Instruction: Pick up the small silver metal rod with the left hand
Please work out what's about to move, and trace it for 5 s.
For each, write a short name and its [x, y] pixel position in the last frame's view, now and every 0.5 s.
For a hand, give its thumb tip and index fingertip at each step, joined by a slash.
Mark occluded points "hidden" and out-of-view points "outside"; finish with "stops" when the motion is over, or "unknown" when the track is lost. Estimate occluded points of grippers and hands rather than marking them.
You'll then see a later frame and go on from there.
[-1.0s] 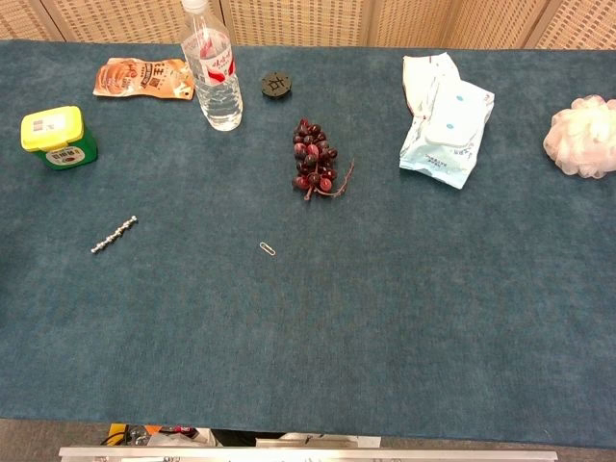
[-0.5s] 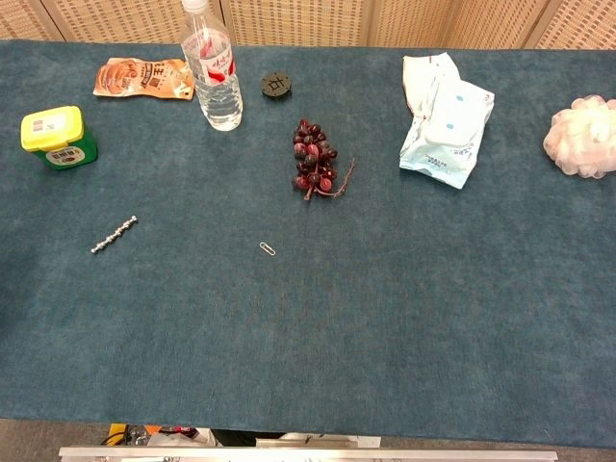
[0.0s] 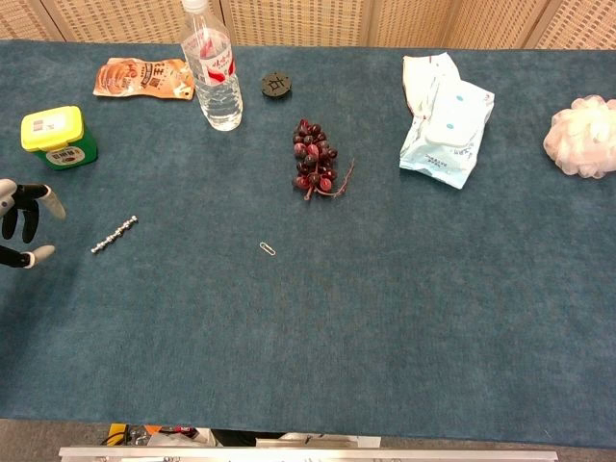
small silver metal rod: [115, 235] [115, 235] [115, 235] [116, 232] [125, 223] [123, 224] [123, 224] [123, 224] [122, 225] [124, 223] [124, 214]
left robot hand: [53, 249]/[64, 217] [82, 255]/[90, 223] [98, 252]/[106, 218] [97, 242]/[104, 207] [108, 222]/[115, 189] [114, 229]/[118, 203] [115, 226]/[118, 210] [115, 226]/[116, 216] [115, 228]/[115, 219] [117, 229]/[114, 220] [117, 221]/[113, 213]

